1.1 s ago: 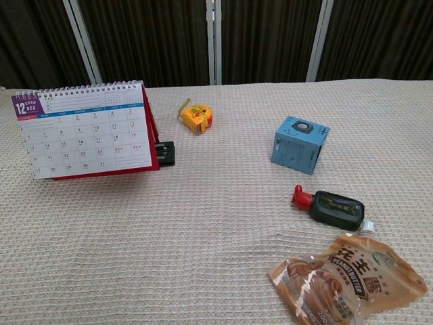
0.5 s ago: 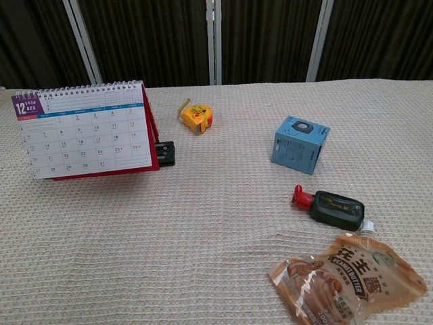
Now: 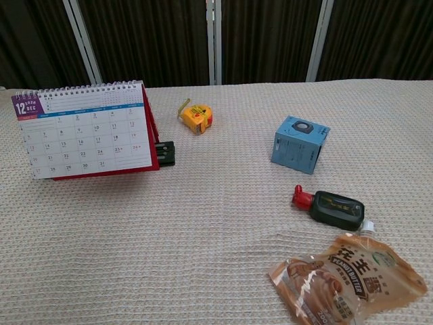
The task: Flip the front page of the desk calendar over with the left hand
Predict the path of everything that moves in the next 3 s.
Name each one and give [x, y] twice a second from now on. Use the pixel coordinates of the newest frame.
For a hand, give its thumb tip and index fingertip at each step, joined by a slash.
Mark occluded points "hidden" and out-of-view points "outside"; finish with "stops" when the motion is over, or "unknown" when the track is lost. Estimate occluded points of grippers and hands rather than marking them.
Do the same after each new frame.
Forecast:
white desk calendar page: [85, 131] [85, 131] [83, 124] [76, 86] [74, 46] [83, 75] [88, 103]
left robot hand: outside outside [7, 187]/[34, 156] [21, 140]/[43, 110] [24, 105]/[33, 58] [11, 144]/[31, 72] [5, 160]/[28, 91]

